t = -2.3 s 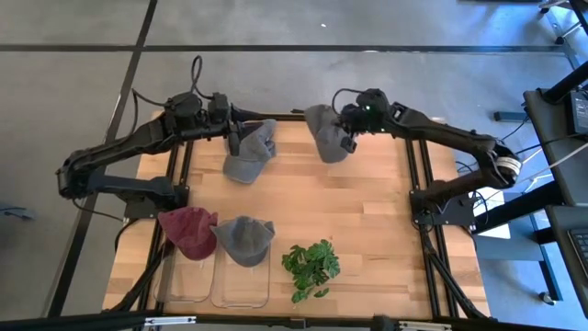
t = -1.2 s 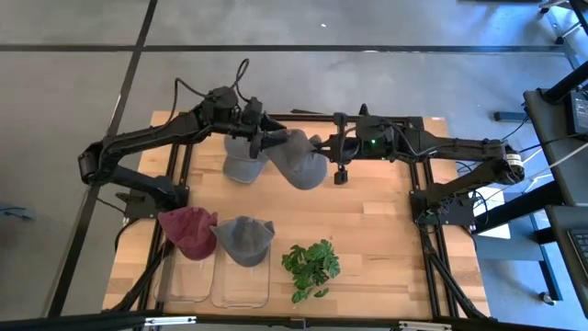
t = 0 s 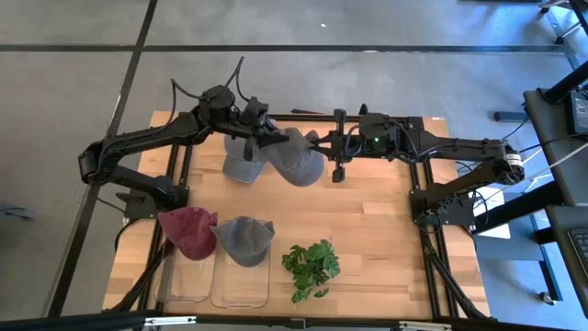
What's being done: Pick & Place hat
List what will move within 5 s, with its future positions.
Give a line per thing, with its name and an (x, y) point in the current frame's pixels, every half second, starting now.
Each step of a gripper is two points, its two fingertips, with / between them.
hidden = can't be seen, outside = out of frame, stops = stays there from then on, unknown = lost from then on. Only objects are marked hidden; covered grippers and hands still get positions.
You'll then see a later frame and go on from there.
gray baseball cap: (295, 156) (287, 159) (268, 184) (253, 234) (250, 241) (247, 247) (245, 251) (247, 243) (247, 244) (244, 246) (243, 246)
robot's left gripper: (289, 138)/(289, 138) (280, 136)/(280, 136) (268, 178)/(267, 178) (254, 229)/(254, 229) (243, 246)/(243, 246) (247, 262)/(247, 262) (249, 257)/(249, 258) (246, 244)/(246, 246) (244, 237)/(247, 247) (239, 239)/(241, 251) (230, 240)/(232, 251)
robot's right gripper: (308, 146)/(308, 144) (314, 147)/(314, 136) (330, 119)/(333, 108) (327, 113)/(331, 103) (322, 121)/(326, 112) (323, 136)/(326, 127) (321, 147)/(324, 138) stops

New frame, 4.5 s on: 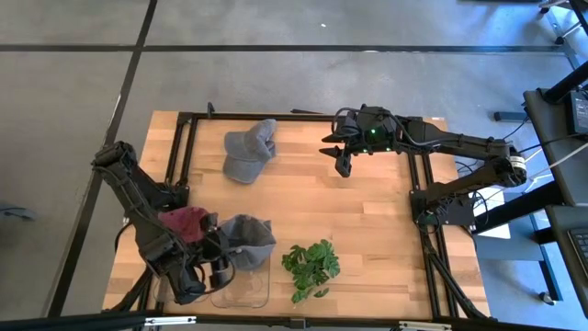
gray baseball cap: (251, 143) (251, 143) (251, 143) (251, 143) (251, 143) (251, 143) (251, 143) (251, 143) (251, 142) (260, 138) (264, 173)
robot's left gripper: (239, 239)/(241, 251) (230, 240)/(232, 251) (232, 205)/(235, 216) (245, 160)/(248, 168) (262, 136)/(267, 141) (254, 128)/(261, 133) (256, 131)/(262, 135) (256, 130)/(263, 134) (259, 132)/(260, 132) (263, 126)/(263, 126) (261, 165)/(261, 165)
robot's right gripper: (320, 151)/(323, 142) (320, 151)/(323, 142) (320, 150)/(323, 142) (320, 142)/(323, 134) (324, 132)/(328, 123) (328, 121)/(332, 112) (329, 119)/(333, 111) (329, 119)/(333, 111) (330, 120)/(334, 112) (330, 120)/(334, 111) (325, 133)/(327, 126)

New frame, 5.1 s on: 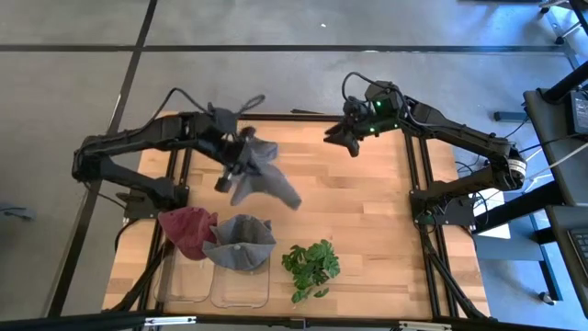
gray baseball cap: (265, 182) (281, 188) (294, 193) (292, 199) (292, 200) (299, 195) (299, 183) (297, 166) (304, 140) (309, 127) (307, 125)
robot's left gripper: (262, 174)/(262, 174) (280, 193)/(280, 193) (284, 189)/(284, 189) (283, 193)/(283, 193) (286, 190)/(286, 190) (292, 188)/(292, 188) (292, 190)/(291, 191) (264, 167)/(263, 171) (261, 152)/(261, 155) (267, 146)/(266, 150) (269, 140)/(266, 147)
robot's right gripper: (324, 140)/(326, 134) (324, 155)/(325, 153) (313, 171)/(315, 170) (308, 172)/(308, 172) (309, 176)/(308, 176) (310, 180)/(309, 179) (308, 178)/(308, 178) (315, 168)/(315, 167) (328, 141)/(328, 141) (331, 130)/(331, 130) (331, 130)/(331, 130)

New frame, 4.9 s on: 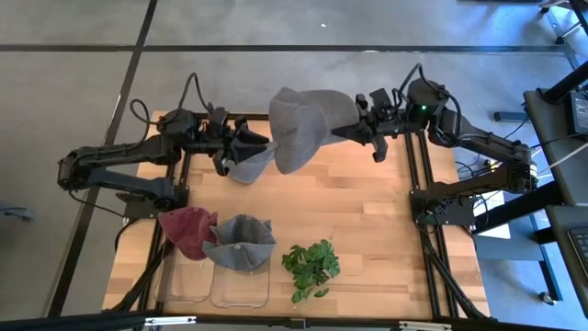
gray baseball cap: (309, 126) (301, 123) (295, 121) (294, 124) (293, 140) (280, 168) (246, 218) (234, 265) (238, 270) (239, 270) (248, 274)
robot's left gripper: (269, 141)/(266, 147) (269, 137)/(266, 144) (269, 137)/(266, 145) (268, 140)/(267, 141) (265, 143)/(265, 144) (260, 162)/(259, 162) (244, 218)/(243, 219) (231, 271)/(230, 272) (233, 272)/(232, 273) (232, 277)/(231, 279) (230, 272)/(228, 274)
robot's right gripper: (332, 131)/(331, 130) (325, 129)/(324, 129) (317, 127)/(317, 126) (317, 128)/(317, 126) (322, 144)/(320, 138) (342, 122)/(347, 114) (343, 121)/(348, 113) (344, 122)/(350, 116) (347, 127)/(353, 121) (349, 138)/(355, 132) (345, 134)/(352, 129)

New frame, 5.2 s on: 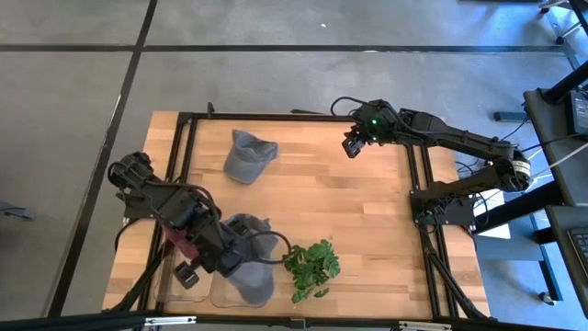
gray baseball cap: (243, 272) (230, 273) (241, 267) (239, 263) (240, 262) stops
robot's left gripper: (225, 268)/(223, 269) (224, 279)/(223, 281) (226, 275)/(224, 277) (237, 263)/(236, 264) (240, 264)/(239, 266) (246, 244)/(245, 246) (248, 242)/(247, 243) (250, 238)/(244, 245) (248, 224)/(243, 234) (243, 164)/(244, 173) (245, 151)/(247, 158)
robot's right gripper: (345, 134)/(352, 129) (343, 131)/(349, 126) (342, 131)/(349, 126) (342, 131)/(349, 126) (342, 131)/(349, 126) (343, 132)/(349, 126) (343, 132)/(349, 127) (343, 132)/(350, 127) (343, 132)/(349, 127) (341, 138)/(346, 133) (330, 135)/(335, 129)

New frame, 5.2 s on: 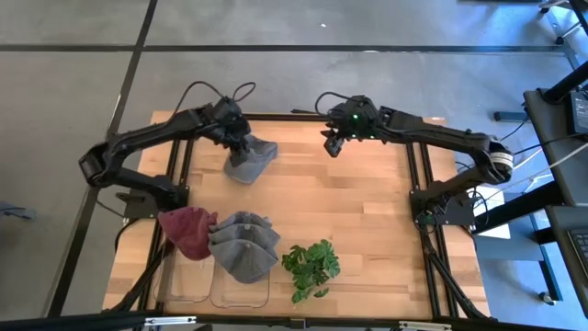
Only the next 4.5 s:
gray baseball cap: (249, 156) (249, 156) (248, 156) (258, 137) (270, 114) (279, 97) (282, 90) (284, 85) (283, 90) (287, 97)
robot's left gripper: (248, 145)/(250, 152) (254, 150)/(255, 161) (251, 152)/(253, 163) (253, 157)/(253, 158) (274, 125)/(274, 125) (284, 101)/(284, 101) (287, 91)/(287, 91) (289, 91)/(290, 91) (290, 92)/(291, 93) (273, 95)/(276, 98)
robot's right gripper: (322, 132)/(327, 126) (314, 130)/(318, 123) (313, 128)/(318, 121) (312, 129)/(316, 123) (307, 135)/(310, 128) (301, 125)/(303, 118) (297, 128)/(297, 121) (293, 125)/(293, 117) (292, 111)/(292, 111) (301, 120)/(301, 120)

